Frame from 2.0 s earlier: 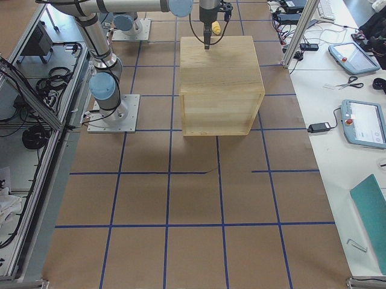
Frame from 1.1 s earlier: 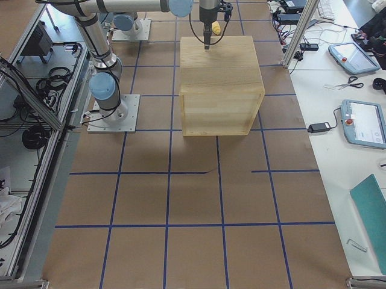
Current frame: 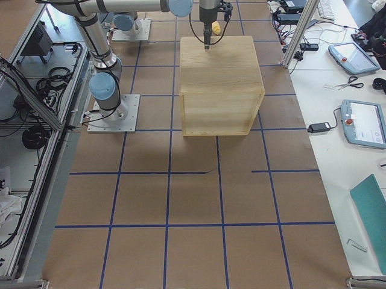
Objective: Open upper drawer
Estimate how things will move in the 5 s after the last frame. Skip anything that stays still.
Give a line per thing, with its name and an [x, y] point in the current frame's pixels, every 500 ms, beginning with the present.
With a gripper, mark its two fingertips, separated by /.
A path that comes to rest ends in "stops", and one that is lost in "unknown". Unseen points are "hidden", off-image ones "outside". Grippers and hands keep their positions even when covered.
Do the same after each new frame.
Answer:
right gripper: outside outside [221, 22]/[221, 19] [220, 30]/[220, 27] [218, 37]/[218, 34] [217, 42]/[217, 39] [217, 45]/[217, 42] [217, 46]/[217, 44] [217, 46]/[217, 44] [218, 44]/[218, 42] [219, 42]/[219, 39]

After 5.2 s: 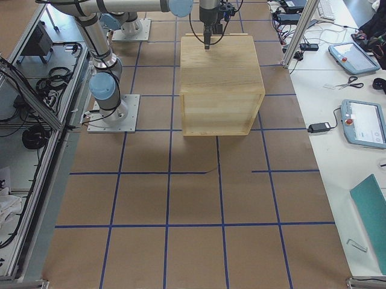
light wooden upper drawer: [218, 59] [219, 54] [219, 50] [219, 48] [219, 46] [219, 44] stops
right gripper: [219, 41]/[219, 39] [220, 37]/[220, 35] [221, 34]/[221, 32] [221, 32]/[221, 30] [221, 30]/[221, 28] [221, 26]/[221, 24] [221, 20]/[221, 18] [221, 15]/[221, 12] outside outside outside

